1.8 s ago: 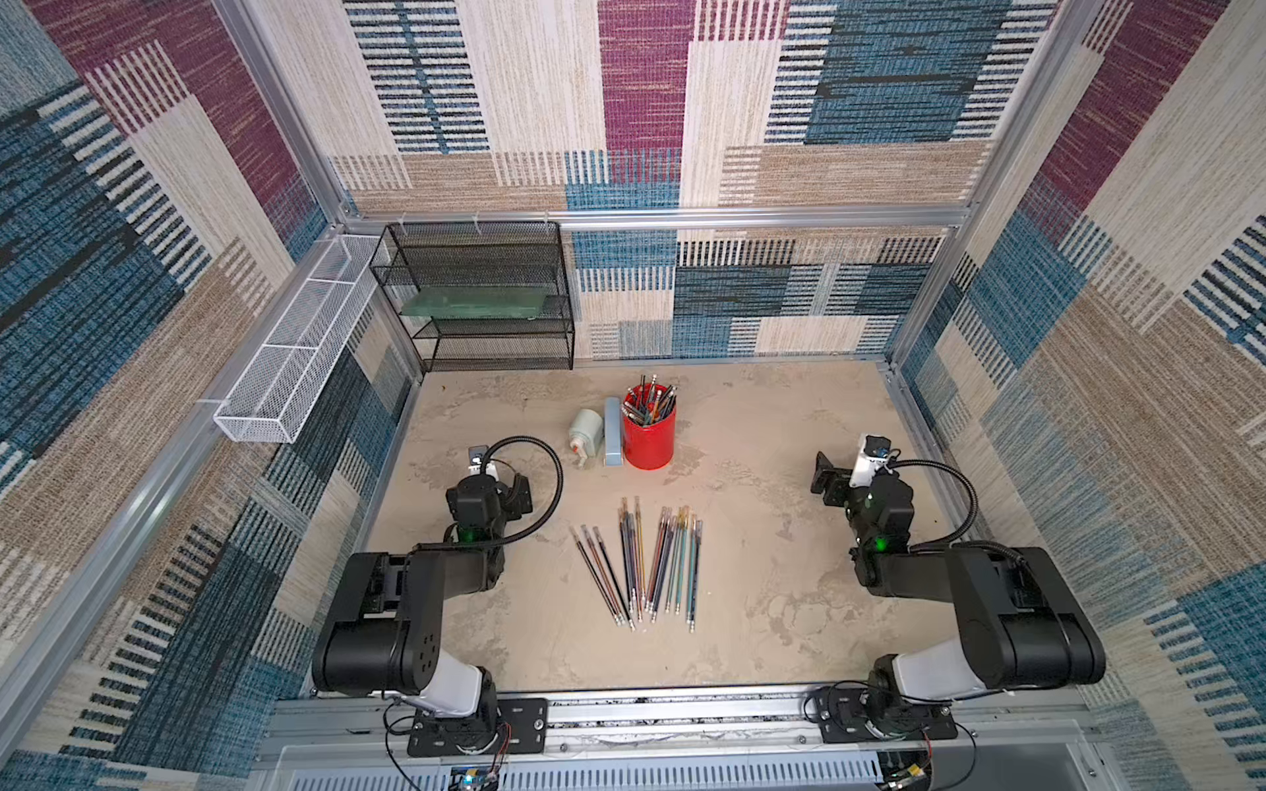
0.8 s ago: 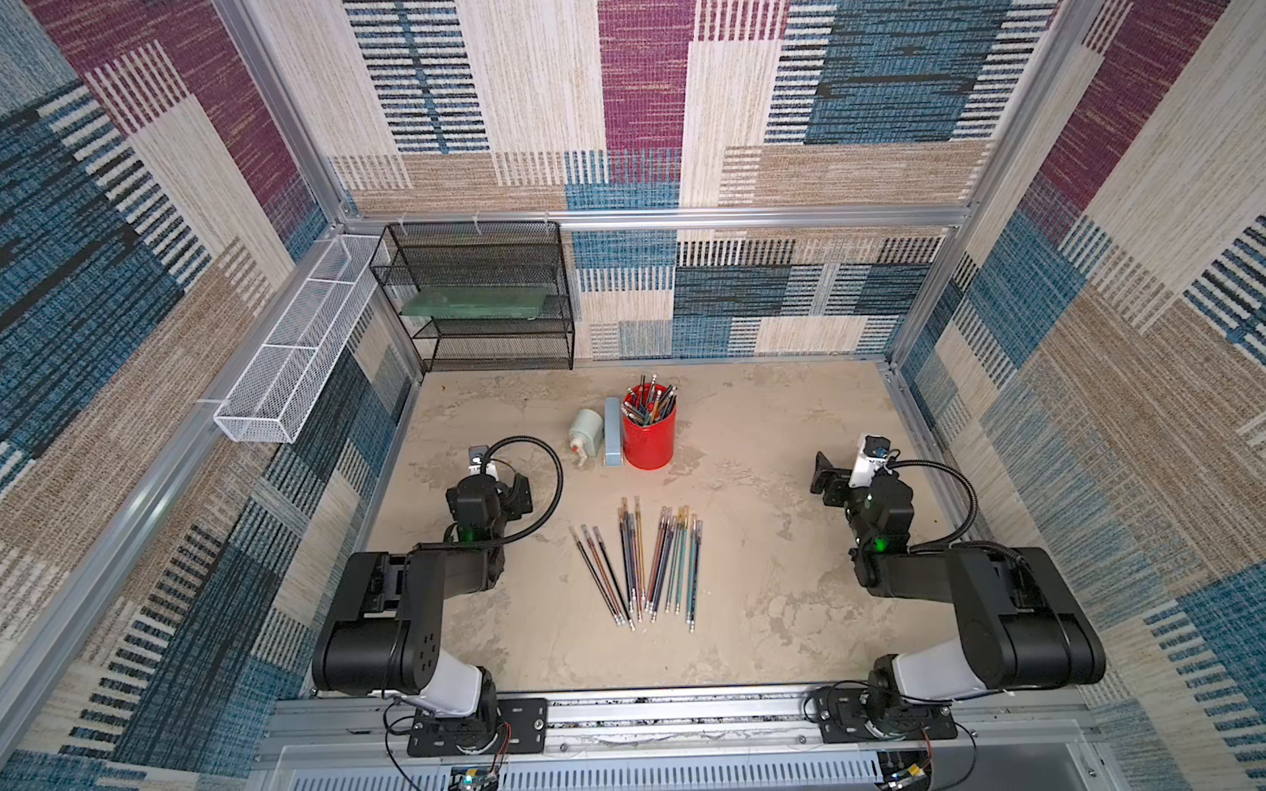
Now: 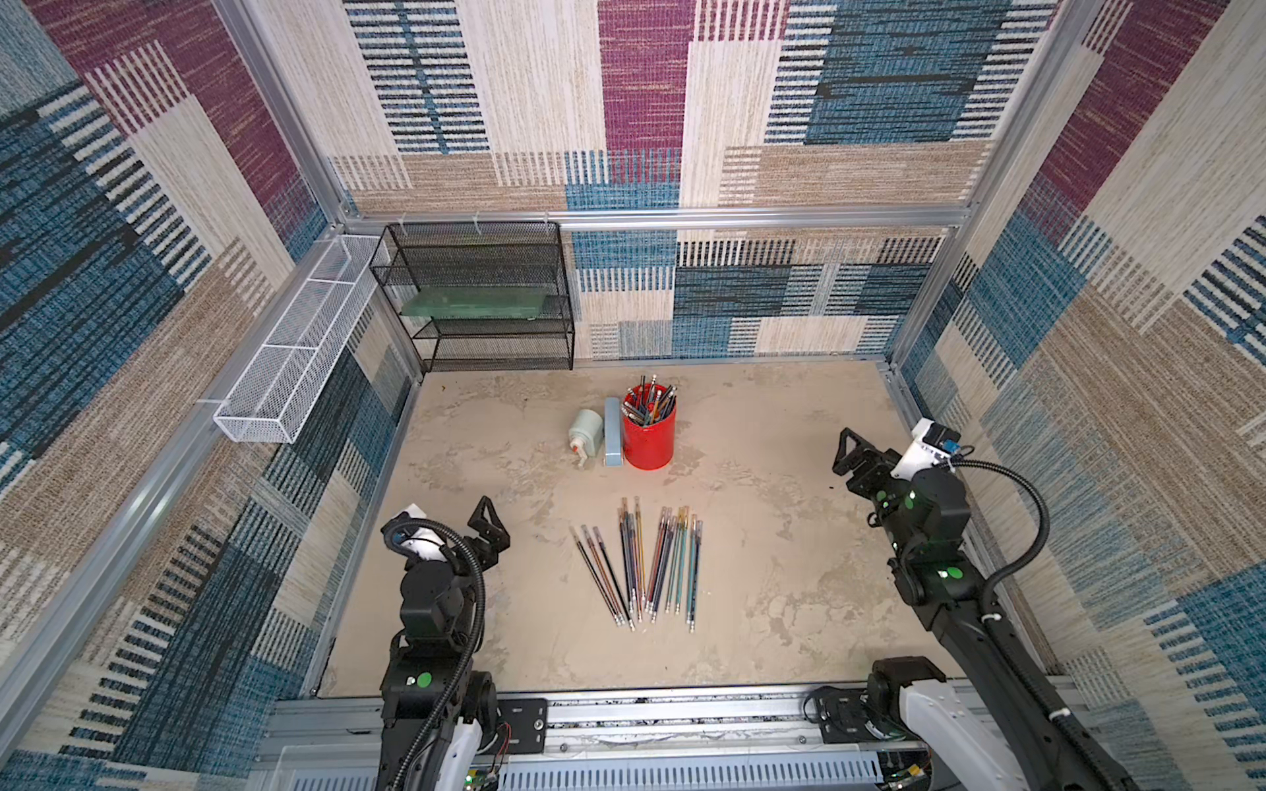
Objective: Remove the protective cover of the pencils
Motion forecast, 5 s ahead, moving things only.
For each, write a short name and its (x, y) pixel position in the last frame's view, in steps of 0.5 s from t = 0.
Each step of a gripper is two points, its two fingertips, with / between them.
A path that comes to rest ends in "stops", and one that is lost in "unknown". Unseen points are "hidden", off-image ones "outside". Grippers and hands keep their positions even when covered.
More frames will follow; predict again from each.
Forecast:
black pencil: (595, 577) (595, 577) (595, 577) (595, 577) hidden hidden hidden (580, 591) (571, 597) (562, 603) (554, 609)
clear pencil cap: (574, 532) (574, 532) (574, 532) (574, 532) hidden hidden hidden (554, 548) (543, 554) (531, 560) (520, 566)
robot's left gripper: (442, 525)/(486, 499) (463, 569)/(493, 524) (470, 580)/(500, 539) (469, 591)/(497, 549) (476, 597)/(502, 552) (479, 595)/(505, 550) (486, 592)/(511, 549) (501, 581)/(523, 542) (513, 572)/(532, 540) (521, 563)/(530, 547) (523, 559)/(525, 554)
robot's right gripper: (844, 431)/(885, 449) (674, 480)/(713, 471) (594, 566)/(617, 554) (590, 584)/(604, 575) (588, 585)/(600, 578) (588, 580)/(594, 577) (579, 581)/(582, 579) (575, 588)/(578, 586) (559, 593)/(562, 592) (549, 598)/(552, 596) (546, 600)/(549, 598)

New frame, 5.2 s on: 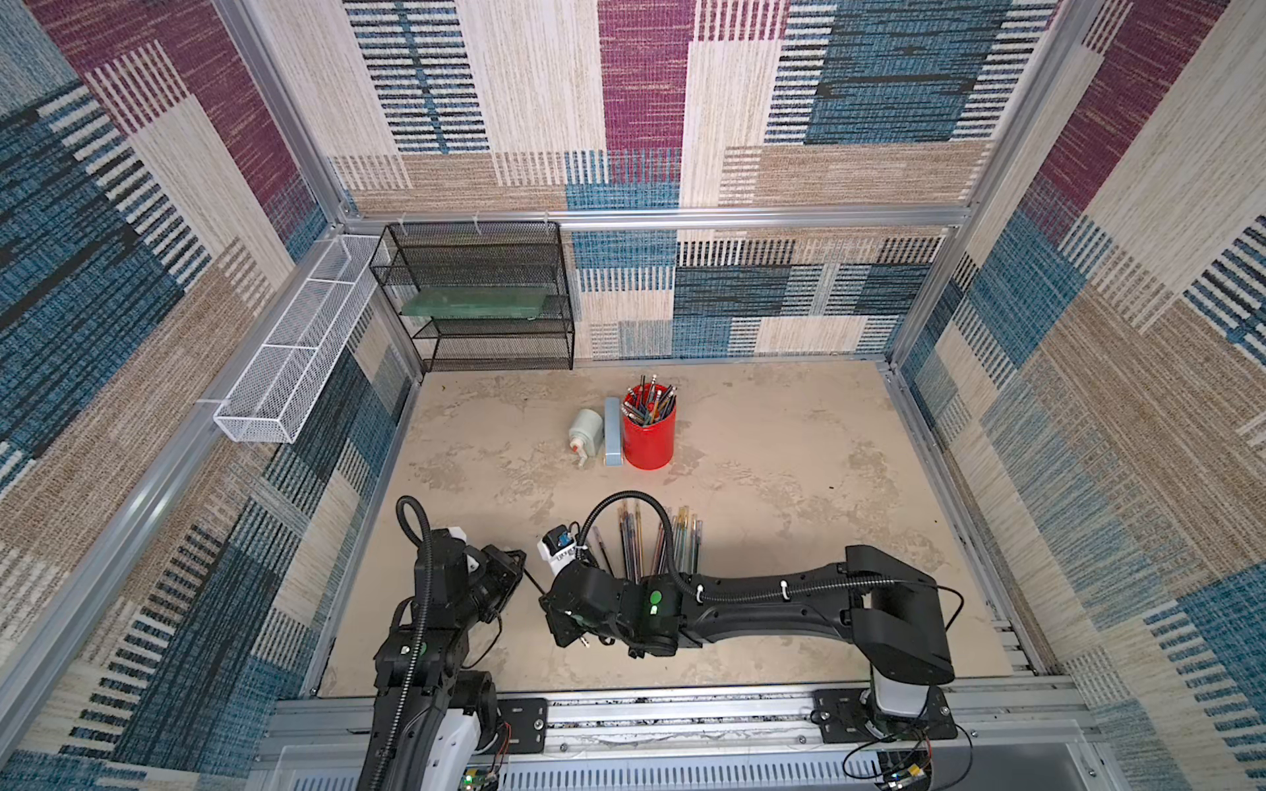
robot's left gripper: (522, 558)/(524, 554) (521, 554)/(524, 550) (521, 553)/(523, 549) (515, 548)/(517, 545) (499, 543)/(503, 539) (485, 520)/(489, 516) (484, 519)/(488, 516) (490, 513)/(494, 510) (497, 512)/(501, 509) stops
robot's right gripper: (541, 601)/(549, 596) (532, 596)/(540, 591) (539, 599)/(543, 596) (554, 608)/(557, 606) (549, 599)/(552, 597) (540, 581)/(543, 579) (538, 583)/(546, 579) (537, 579)/(550, 573) (536, 578)/(552, 570) (558, 561)/(579, 553) (572, 557)/(593, 550)

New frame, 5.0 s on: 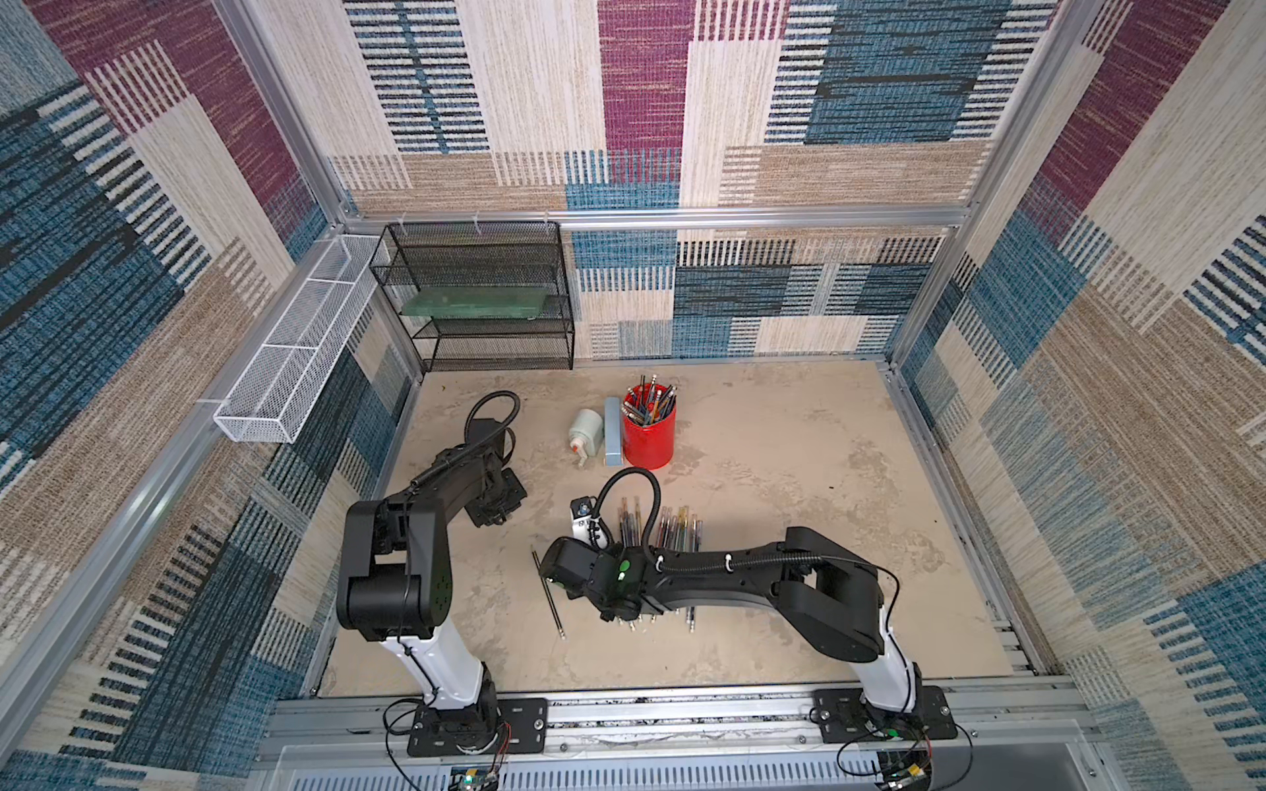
red pencil: hidden hidden hidden hidden hidden (582, 577) (572, 579) (564, 569) stops
clear pinkish pencil cap: hidden hidden hidden hidden hidden (566, 532) (554, 536) (544, 524) (545, 515) (541, 519) (538, 524)
robot's left gripper: (500, 514)/(510, 508) (498, 515)/(510, 508) (485, 525)/(504, 512) (458, 537)/(494, 506) (449, 541)/(488, 504) (459, 533)/(500, 503) (476, 520)/(510, 497) (490, 513)/(520, 494) (491, 507)/(520, 489) (522, 513)/(545, 497) (532, 518)/(544, 509)
robot's right gripper: (572, 557)/(593, 550) (578, 564)/(598, 557) (589, 572)/(605, 567) (595, 571)/(603, 569) (588, 572)/(592, 571) (580, 571)/(583, 570) (564, 566)/(567, 565) (553, 554)/(556, 553) (559, 547)/(562, 546) (553, 546)/(557, 545) (547, 553)/(551, 552)

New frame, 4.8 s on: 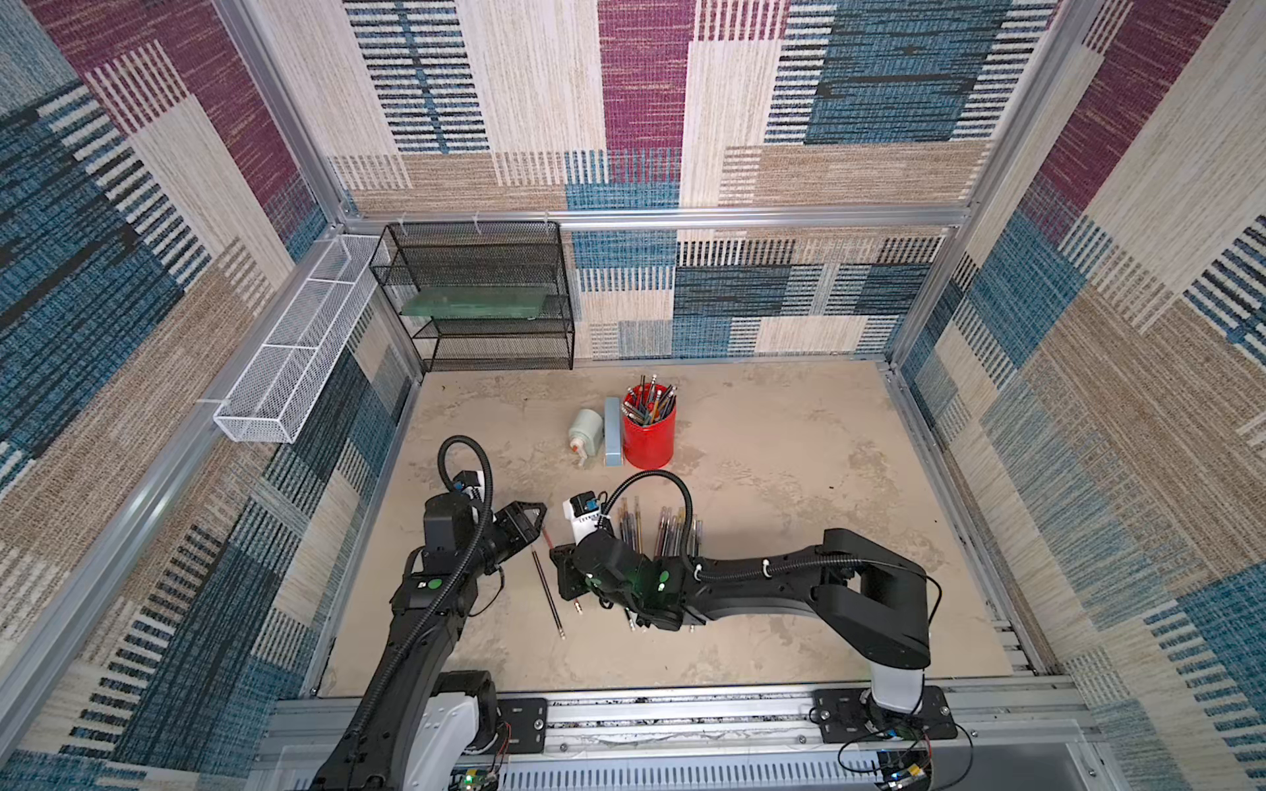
red pencil: (560, 564) (554, 566) (554, 566) (557, 574) (560, 583) (558, 589) (557, 595) (565, 593) (569, 588) (562, 586) (541, 596)
robot's left gripper: (528, 519)/(544, 507) (535, 516)/(540, 512) (540, 519)/(543, 517) (548, 533)/(551, 530) (533, 521)/(536, 518) (534, 515)/(537, 512) (531, 523)/(534, 520) (522, 517)/(526, 514) (506, 503)/(510, 500) stops
robot's right gripper: (552, 552)/(556, 550) (544, 552)/(548, 550) (547, 557)/(550, 556) (557, 570)/(560, 569) (550, 578)/(561, 573) (538, 569)/(557, 560) (549, 588)/(552, 586) (561, 600)/(564, 598) (565, 585)/(568, 584) (559, 589)/(563, 588) (550, 592)/(563, 588)

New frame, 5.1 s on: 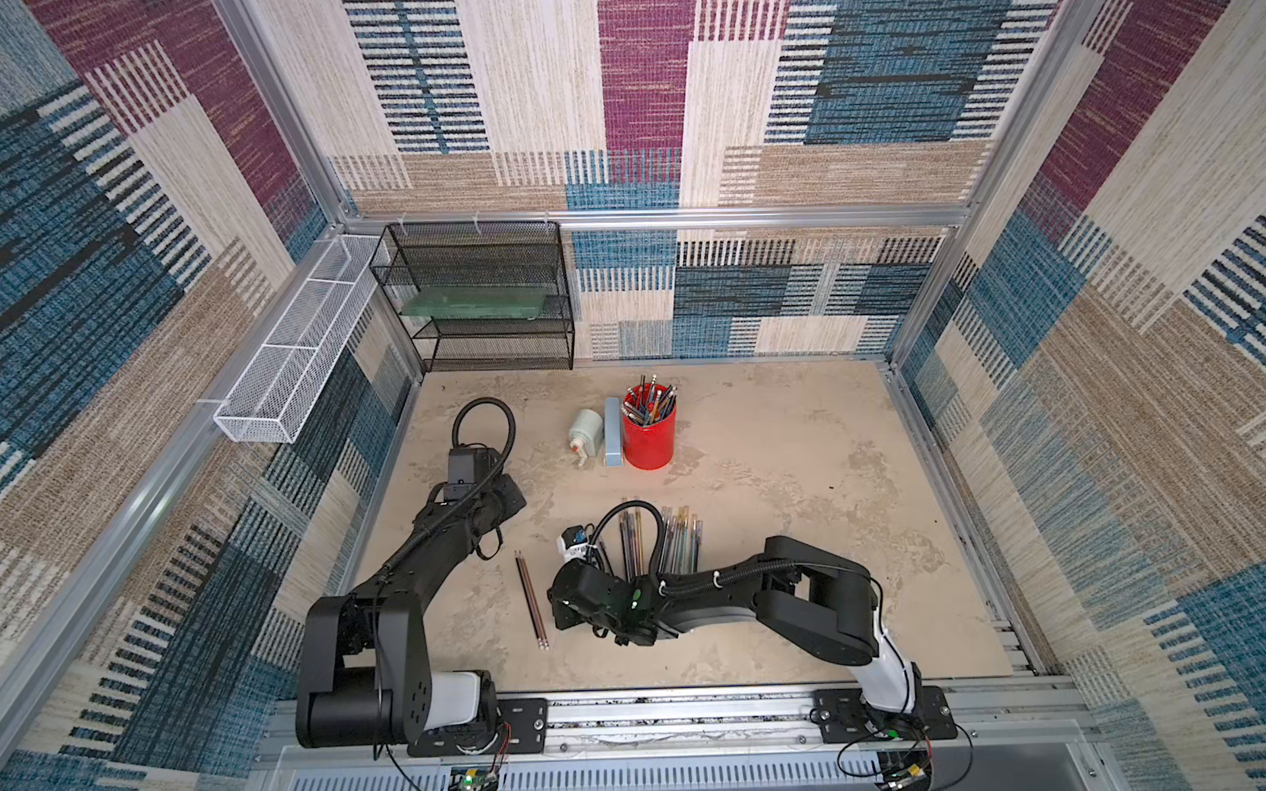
clear pinkish pencil cap: hidden hidden hidden hidden hidden (518, 506) (535, 497) (551, 491) hidden hidden (548, 496)
robot's left gripper: (508, 500)/(512, 497) (508, 497)/(512, 494) (507, 495)/(511, 493) (513, 497)/(517, 495) (514, 501)/(518, 498) (514, 501)/(519, 498) (515, 501)/(518, 500) (531, 488)/(541, 481) (548, 489)/(562, 483) (551, 487)/(563, 482) (547, 491)/(551, 490)
robot's right gripper: (550, 592)/(562, 588) (516, 604)/(545, 591) (527, 610)/(557, 595) (578, 578)/(609, 569) (583, 572)/(613, 565) (582, 569)/(613, 562) (586, 560)/(619, 554) (599, 547)/(633, 542) (602, 555)/(634, 549) stops

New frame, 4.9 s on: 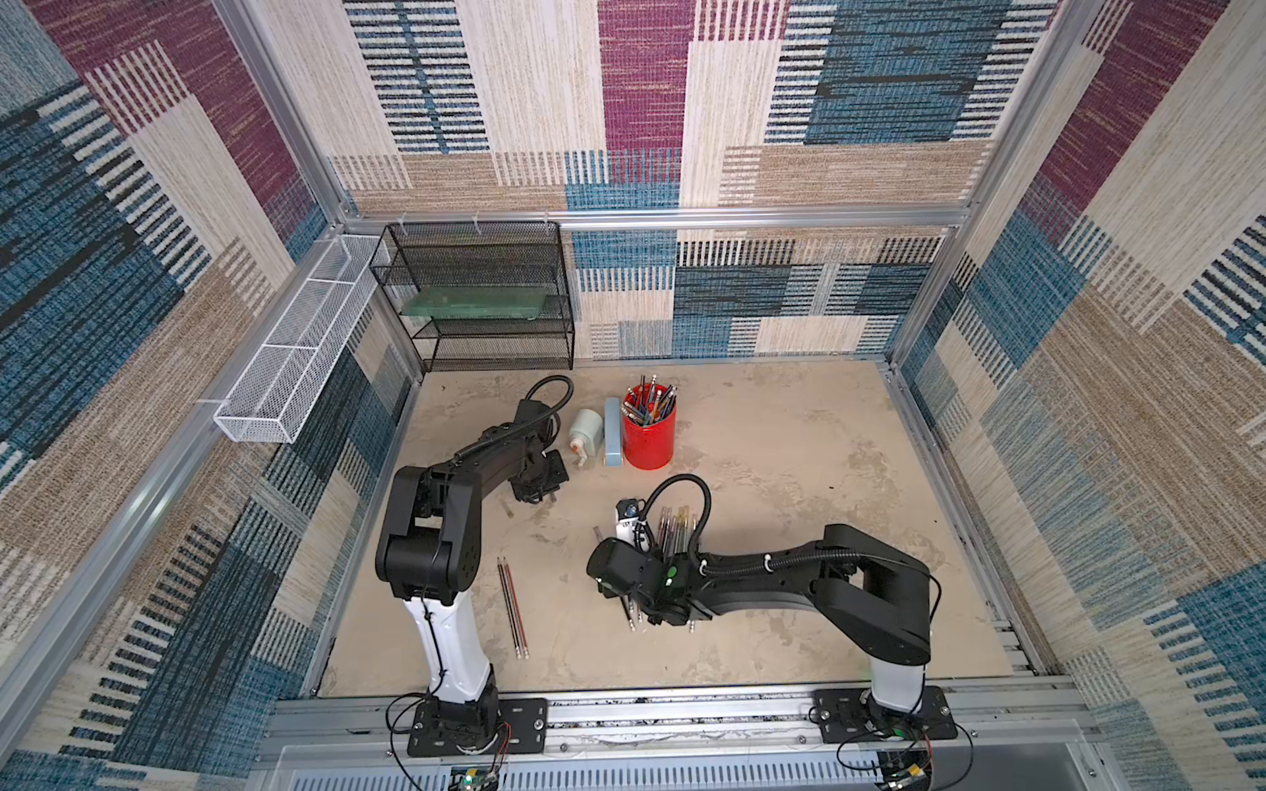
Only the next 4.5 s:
clear pinkish pencil cap: (552, 494) (531, 501) (520, 507) (518, 508) (518, 508) (518, 508) hidden hidden hidden hidden
robot's left gripper: (549, 489)/(553, 488) (522, 495)/(526, 493) (519, 499)/(522, 498) (514, 503)/(521, 500) (513, 503)/(522, 499) (513, 503)/(523, 498) (512, 494)/(523, 489) (504, 518)/(531, 502) (527, 528)/(549, 508) (540, 525)/(558, 506)
robot's right gripper: (601, 558)/(632, 551) (605, 561)/(637, 554) (602, 563)/(631, 557) (600, 567)/(624, 561) (600, 567)/(622, 561) (592, 571)/(612, 565) (602, 573)/(613, 569) (609, 572)/(614, 570) (595, 565)/(598, 563) (583, 556)/(587, 554)

